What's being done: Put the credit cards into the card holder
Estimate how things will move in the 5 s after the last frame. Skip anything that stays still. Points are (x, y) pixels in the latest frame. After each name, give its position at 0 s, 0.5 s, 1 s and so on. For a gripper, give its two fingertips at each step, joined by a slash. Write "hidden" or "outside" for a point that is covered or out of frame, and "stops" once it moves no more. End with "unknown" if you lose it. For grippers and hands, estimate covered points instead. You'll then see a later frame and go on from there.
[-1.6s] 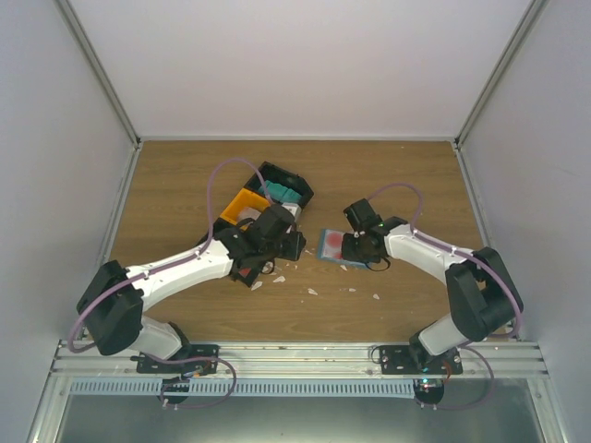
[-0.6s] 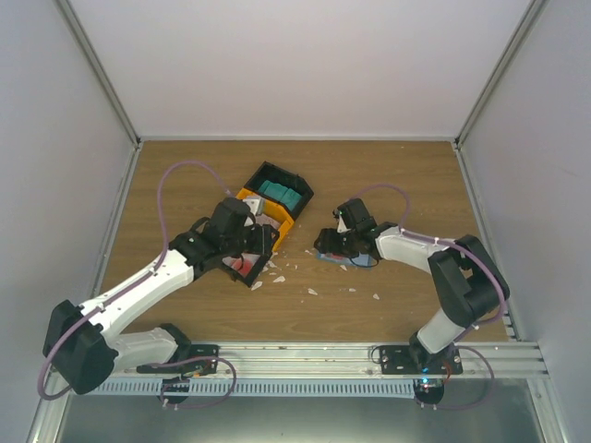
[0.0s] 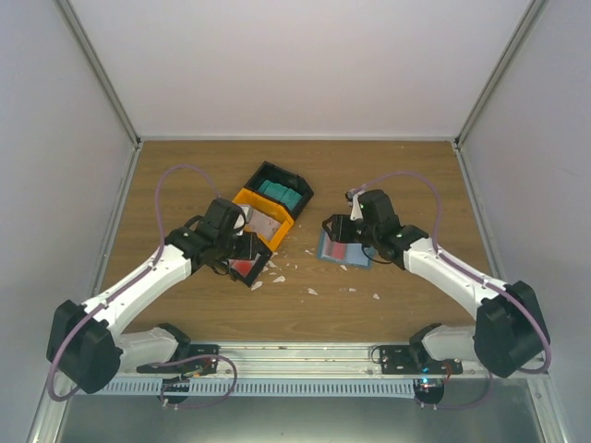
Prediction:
robot's left gripper: (247, 245)/(261, 246) (236, 252)/(244, 252) (235, 253)/(247, 253) (238, 253)/(252, 253) (242, 253)/(248, 253) (248, 253)/(253, 253) (246, 262)/(254, 262) stops
robot's right gripper: (324, 224)/(340, 225) (293, 249)/(305, 247) (259, 262)/(272, 260) (256, 263)/(268, 261) (255, 268)/(265, 266) (254, 268)/(264, 266) (255, 268)/(264, 266) (255, 268)/(265, 266) (256, 267)/(266, 265) stops

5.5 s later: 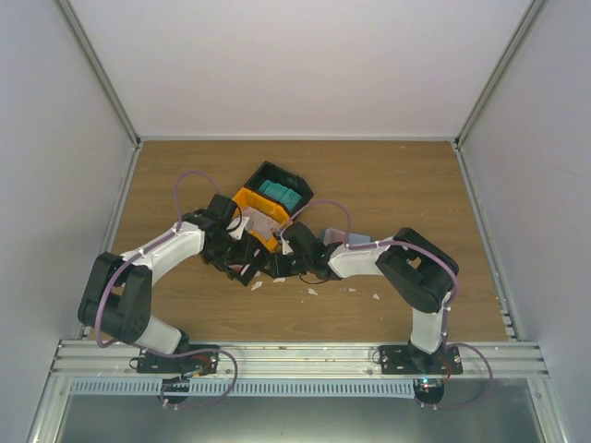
red and white credit card: (237, 261) (238, 259) (243, 245) (261, 229) (287, 234) (309, 233) (342, 244) (352, 251) (350, 247) stops
robot's left gripper: (250, 261)/(255, 261) (249, 260)/(251, 260) (236, 233)/(237, 233) (262, 218)/(263, 218) (281, 230)/(282, 230) (278, 237)/(287, 233) (304, 239)/(317, 238) (318, 236)/(328, 237) (317, 243)/(327, 245) stops
robot's right gripper: (261, 268)/(271, 267) (261, 268)/(271, 267) (264, 256)/(277, 255) (287, 235)/(297, 234) (293, 234)/(297, 235) (315, 230)/(315, 230) (358, 243)/(358, 243) (358, 248)/(359, 249) (354, 246)/(354, 246) (355, 246)/(356, 246) (350, 245)/(351, 245)

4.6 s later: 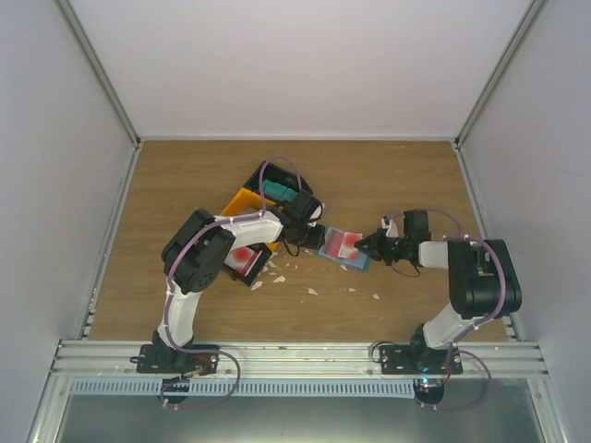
red and white credit card: (349, 246) (348, 246) (350, 247) (350, 250) (349, 252) (345, 247) (340, 245) (337, 243) (340, 245) (343, 247) (344, 247)
robot's left gripper: (318, 242)/(324, 243) (318, 243)/(324, 244) (319, 243)/(324, 244) (318, 244)/(323, 244) (318, 244)/(323, 245) (318, 244)/(323, 245) (318, 244)/(323, 245) (317, 244)/(322, 245) (318, 245)/(323, 246) (316, 250)/(324, 252) (317, 252)/(329, 254)
robot's right gripper: (356, 245)/(356, 245) (347, 245)/(348, 246) (356, 246)/(356, 246) (356, 252)/(357, 252) (356, 252)/(356, 252) (352, 248)/(352, 248) (345, 245)/(345, 246) (341, 243)/(342, 244) (338, 240)/(346, 245) (347, 236)/(362, 242) (364, 242)/(386, 247)

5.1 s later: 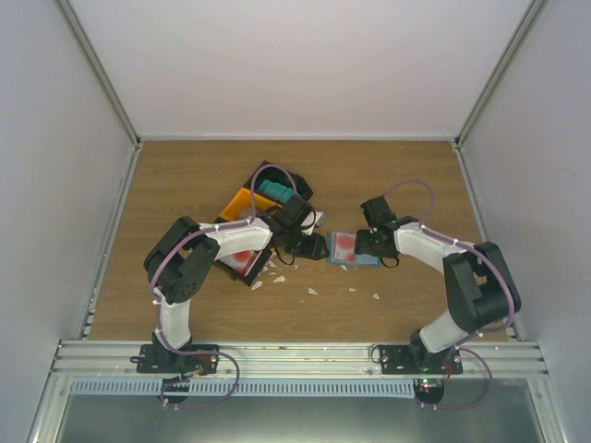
red and white credit card: (344, 247) (355, 248) (356, 248) (356, 248) (351, 248) (343, 248) hidden hidden hidden hidden hidden
robot's left gripper: (317, 253)/(329, 255) (317, 254)/(329, 256) (317, 254)/(329, 256) (317, 254)/(329, 256) (320, 255)/(326, 256) (323, 253)/(326, 254) (322, 254)/(325, 255) (314, 250)/(318, 250) (317, 242)/(325, 243) (327, 233)/(339, 235) (331, 241)/(344, 243)
robot's right gripper: (361, 246)/(384, 249) (380, 250)/(397, 252) (391, 253)/(398, 254) (395, 251)/(399, 252) (387, 238)/(388, 239) (356, 229)/(358, 230) (334, 248)/(335, 248) (327, 253)/(333, 256) (334, 237)/(347, 242) (361, 240)/(374, 245) (354, 255)/(367, 258)

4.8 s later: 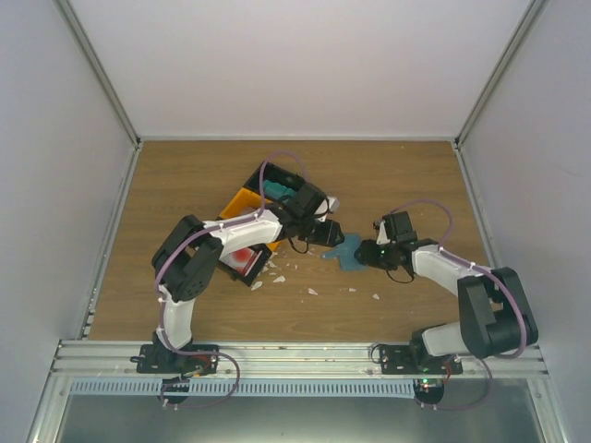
blue card holder: (350, 251) (347, 250) (345, 249) (357, 238) (370, 259) (351, 272) (337, 271) stops
robot's left gripper: (331, 238)/(344, 241) (329, 246)/(339, 248) (330, 245)/(334, 246) (318, 235)/(331, 238) (289, 218)/(308, 222) (272, 215)/(294, 218) (270, 211)/(298, 215) (285, 248)/(308, 253) (300, 272)/(319, 275) (302, 278)/(319, 281) (305, 277)/(323, 280)
robot's right gripper: (355, 255)/(369, 258) (350, 254)/(363, 257) (345, 256)/(354, 260) (357, 242)/(360, 243) (382, 256)/(387, 257) (338, 278)/(347, 275) (302, 270)/(323, 265) (359, 262)/(377, 267) (359, 260)/(369, 262) (357, 269)/(363, 270) (357, 268)/(358, 268)

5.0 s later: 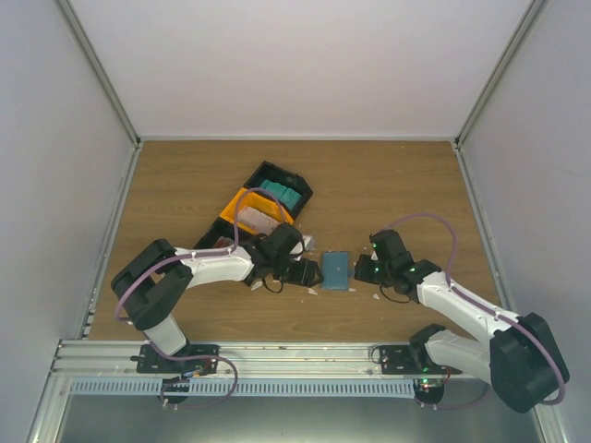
robot's left gripper: (305, 277)/(323, 280) (309, 271)/(325, 273) (316, 268)/(328, 269) stops
robot's right gripper: (357, 268)/(358, 268) (351, 263)/(351, 263) (343, 264)/(343, 264) (337, 267)/(337, 267) (337, 266)/(337, 266) (339, 266)/(340, 266) (336, 267)/(336, 267) stops

